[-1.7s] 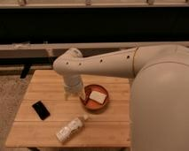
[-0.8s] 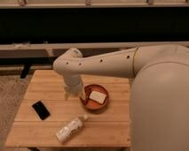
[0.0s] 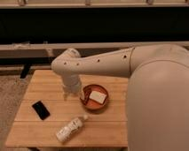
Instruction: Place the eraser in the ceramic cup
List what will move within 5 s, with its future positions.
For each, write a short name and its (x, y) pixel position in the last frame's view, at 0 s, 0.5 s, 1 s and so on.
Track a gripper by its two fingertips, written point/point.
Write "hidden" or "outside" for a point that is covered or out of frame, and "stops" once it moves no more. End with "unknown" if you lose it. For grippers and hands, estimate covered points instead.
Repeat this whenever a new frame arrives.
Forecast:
robot's right gripper: (66, 99)/(84, 97) (64, 99)/(83, 96) (60, 101)/(78, 95) (51, 101)/(69, 94) (49, 102)/(66, 95) (49, 103)/(65, 95) (48, 103)/(65, 95) (49, 104)/(65, 95) (49, 104)/(64, 96) (48, 105)/(64, 97) (48, 107)/(64, 98)

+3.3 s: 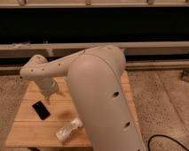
robot's right gripper: (49, 103)/(65, 95) (49, 104)/(65, 95) (48, 105)/(64, 96) (48, 106)/(64, 98) (48, 108)/(63, 99) (47, 109)/(62, 100) (46, 109)/(61, 100) (45, 109)/(60, 101) (43, 110)/(58, 101) (42, 110)/(57, 101) (41, 110)/(56, 101)

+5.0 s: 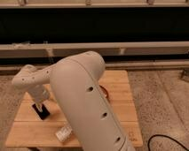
robot's right gripper: (41, 110)/(56, 101) (40, 110)/(55, 101) (39, 110)/(54, 101) (39, 110)/(54, 101) (39, 110)/(54, 101) (39, 111)/(54, 102) (39, 111)/(54, 102) (37, 111)/(52, 101) (34, 112)/(49, 103) (33, 112)/(48, 104) (36, 109)/(43, 105)

